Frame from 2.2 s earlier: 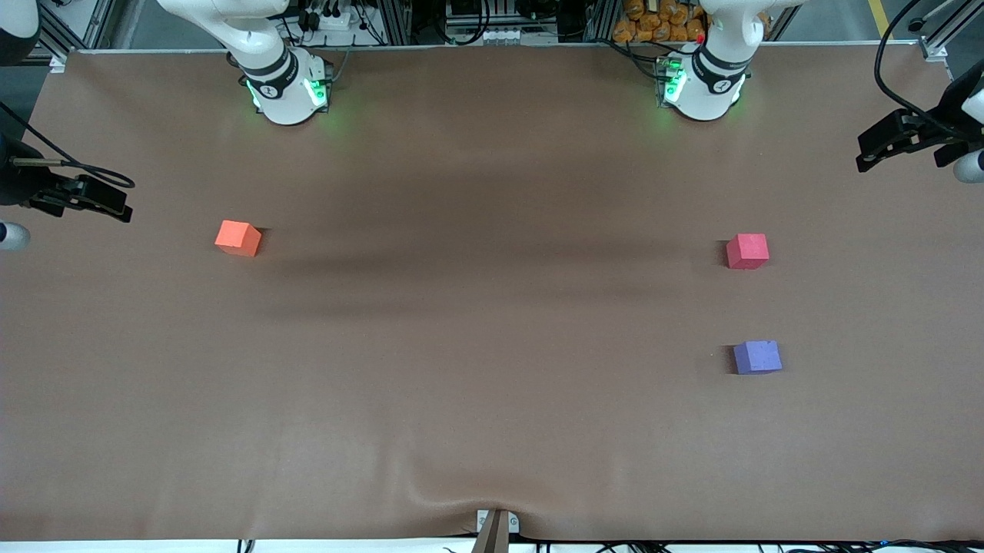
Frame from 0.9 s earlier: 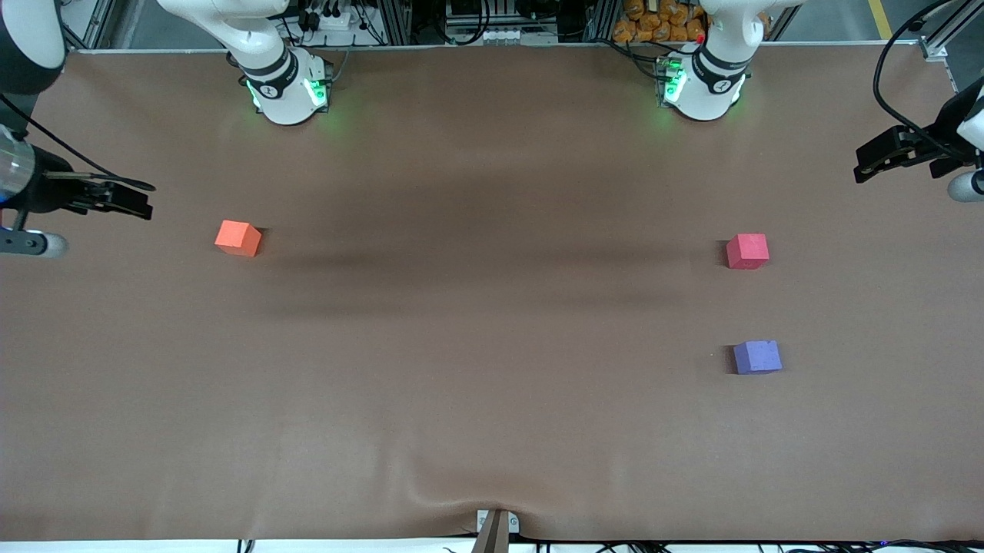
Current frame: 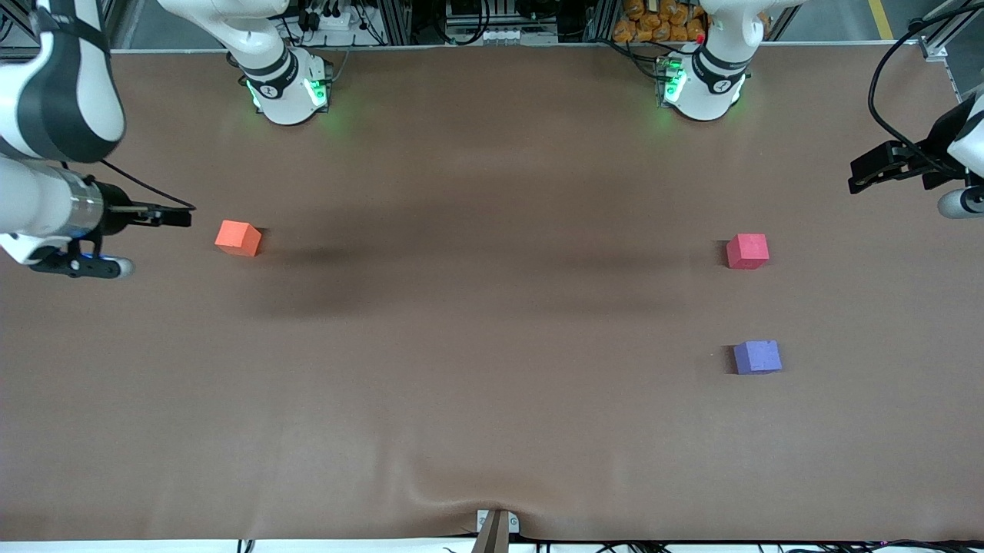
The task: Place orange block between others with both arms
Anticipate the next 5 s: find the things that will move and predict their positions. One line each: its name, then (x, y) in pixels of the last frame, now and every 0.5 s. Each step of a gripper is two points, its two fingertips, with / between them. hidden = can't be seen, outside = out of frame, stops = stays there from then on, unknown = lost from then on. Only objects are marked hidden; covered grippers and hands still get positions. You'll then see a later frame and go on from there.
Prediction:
orange block: (238, 238) (238, 238) (238, 238) (238, 238) (238, 238) (237, 238) (235, 237) (231, 245) (236, 265) (286, 286) (361, 291)
robot's left gripper: (853, 189)/(920, 184) (848, 204)/(914, 200) (826, 227)/(889, 225) (818, 228)/(882, 228) (817, 230)/(880, 230) (817, 231)/(880, 230) (817, 231)/(880, 230) (813, 236)/(874, 235) (800, 243)/(861, 244) (798, 246)/(858, 247) (788, 254)/(848, 255)
robot's right gripper: (136, 215)/(188, 220) (166, 226)/(211, 232) (191, 236)/(232, 241) (197, 238)/(237, 244) (205, 233)/(243, 240) (215, 235)/(252, 240) (222, 236)/(243, 239) (220, 242)/(242, 246) (215, 268)/(239, 270) (271, 287)/(296, 290) (351, 287)/(377, 290)

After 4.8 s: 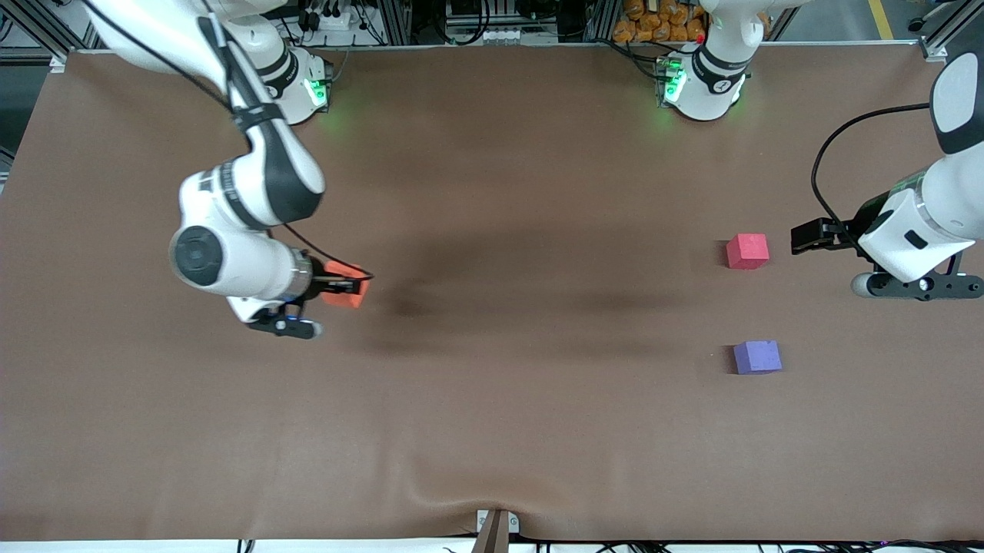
orange block: (344, 286) (394, 301) (451, 298) (491, 283) (503, 283) stops
robot's left gripper: (795, 249)/(855, 251) (740, 262)/(797, 269) (701, 272)/(755, 282) (704, 275)/(758, 286) (704, 278)/(758, 289) (719, 282)/(774, 290) (739, 284)/(794, 291) (738, 286)/(793, 292) (673, 295)/(724, 299) (571, 297)/(618, 295) (509, 296)/(550, 286)
robot's right gripper: (330, 284)/(356, 288) (381, 300)/(408, 301) (437, 297)/(464, 296) (476, 285)/(502, 279) (490, 291)/(514, 284) (493, 284)/(516, 277) (484, 289)/(514, 278) (479, 295)/(517, 282) (447, 302)/(490, 293) (371, 308)/(417, 295) (315, 301)/(363, 289)

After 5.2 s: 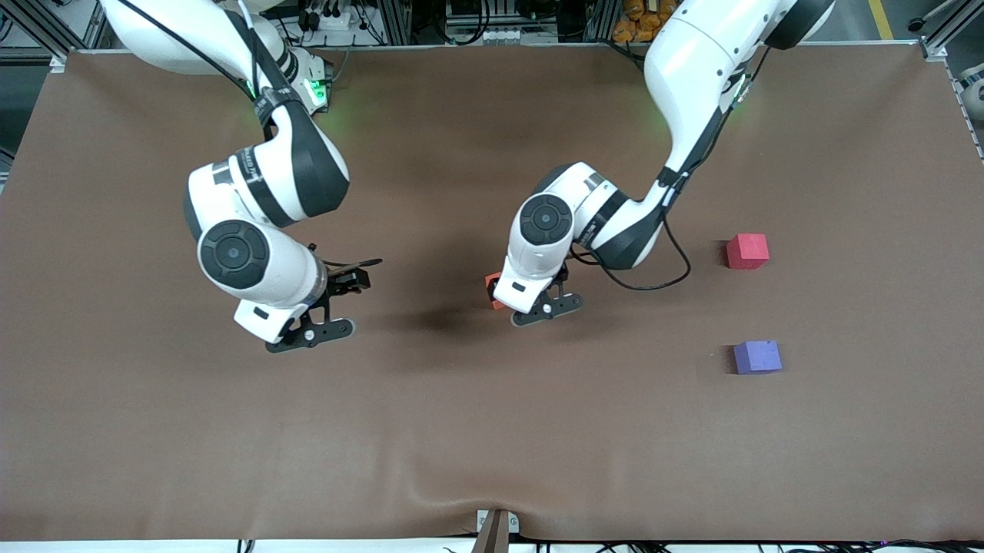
orange block: (503, 289) hidden hidden hidden hidden hidden hidden (672, 355) (745, 343) (765, 314) (753, 304)
robot's left gripper: (504, 296)/(544, 284) (480, 295)/(517, 281) (481, 296)/(519, 282) (482, 295)/(519, 281) (488, 294)/(518, 283) (492, 303)/(516, 294) (545, 341)/(569, 328) (652, 360)/(679, 348) (733, 347)/(761, 341) (751, 317)/(777, 313) (738, 305)/(764, 304)
robot's right gripper: (307, 300)/(356, 288) (286, 297)/(336, 287) (278, 298)/(328, 288) (241, 292)/(292, 284) (199, 273)/(252, 268) (130, 240)/(188, 240) (78, 216)/(141, 217) (52, 205)/(121, 201) (55, 201)/(122, 201) (64, 200)/(129, 201) (66, 197)/(130, 200)

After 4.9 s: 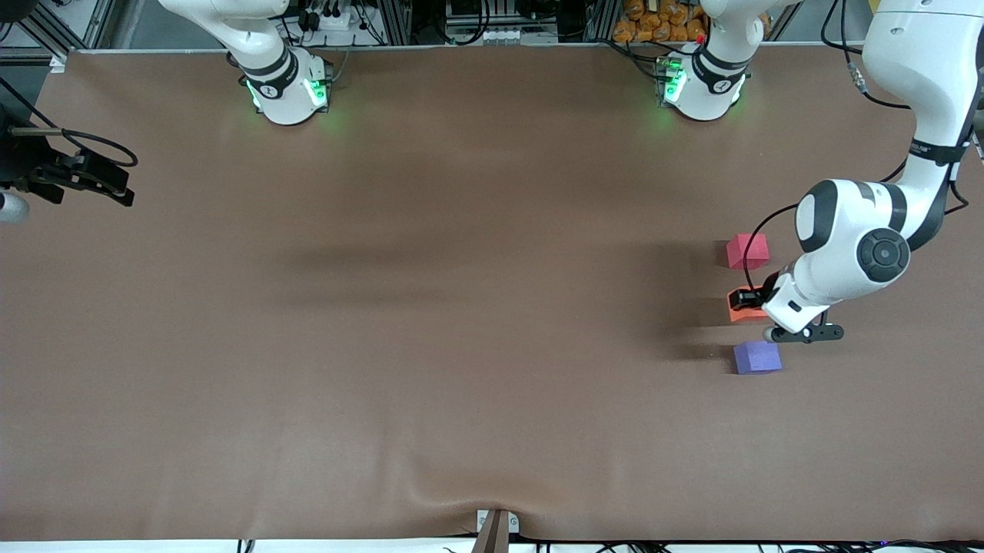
orange block: (749, 306) (770, 299) (768, 298) (762, 299) (760, 300) (756, 301) stops
robot's left gripper: (736, 307)/(762, 305) (760, 300)/(786, 300) (754, 298)/(779, 299) (748, 300)/(773, 300) (746, 301)/(771, 301) (742, 302)/(766, 303) (743, 302)/(767, 303) (741, 302)/(766, 303) stops

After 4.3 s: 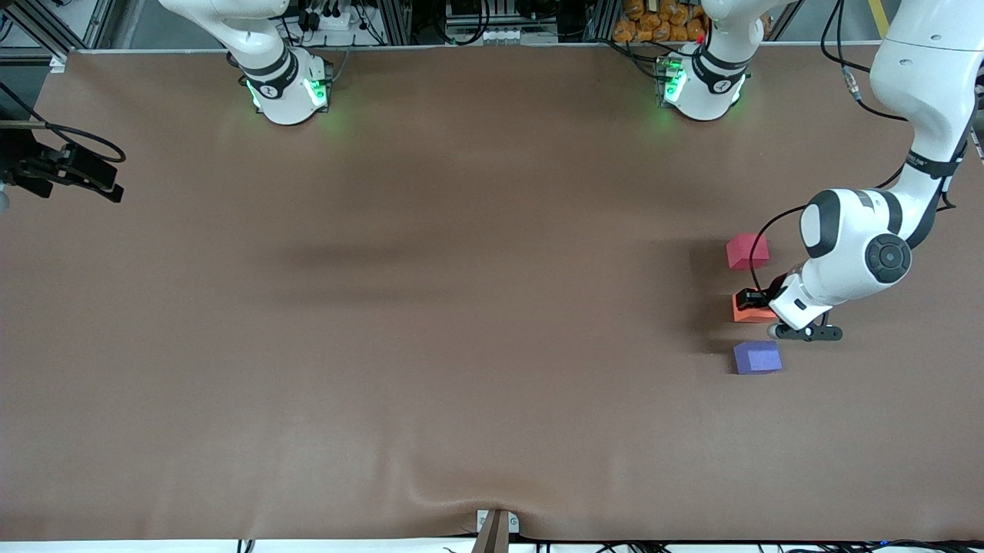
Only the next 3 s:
robot's left gripper: (740, 307)/(765, 308) (739, 308)/(763, 309) (739, 312)/(767, 312) (742, 315)/(781, 315) (805, 318)/(857, 318) (872, 252)/(942, 251) (880, 223)/(948, 216)

